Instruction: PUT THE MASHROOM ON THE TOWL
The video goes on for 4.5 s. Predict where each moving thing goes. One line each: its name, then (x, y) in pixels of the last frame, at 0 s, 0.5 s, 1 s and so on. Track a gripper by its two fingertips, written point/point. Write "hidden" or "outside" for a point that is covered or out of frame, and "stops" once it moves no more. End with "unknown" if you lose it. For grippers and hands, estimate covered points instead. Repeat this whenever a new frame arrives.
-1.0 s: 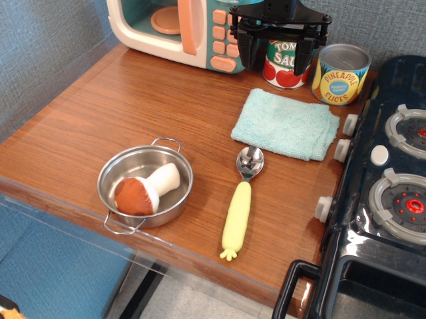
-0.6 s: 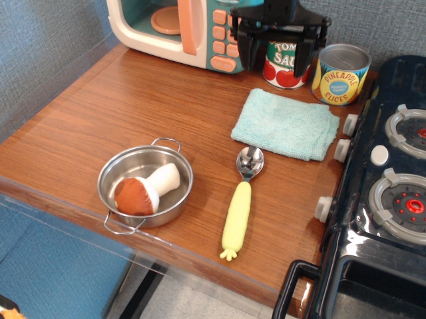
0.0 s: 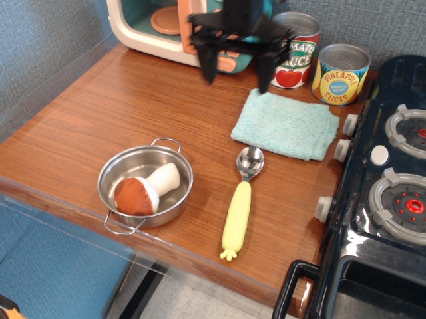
plush mushroom with brown cap: (146, 190) (146, 190) (146, 190) (146, 190) (149, 191) (184, 154) (271, 122) (301, 113) (296, 118) (298, 119)
black robot gripper: (209, 84)/(263, 93) (154, 127)/(207, 141) (115, 158)/(167, 174) (123, 180)/(170, 197) (140, 184)/(169, 195) (175, 143)/(199, 149) (262, 111)/(285, 116) (290, 103)/(315, 109) (277, 109)/(313, 118) (273, 84)/(320, 96)

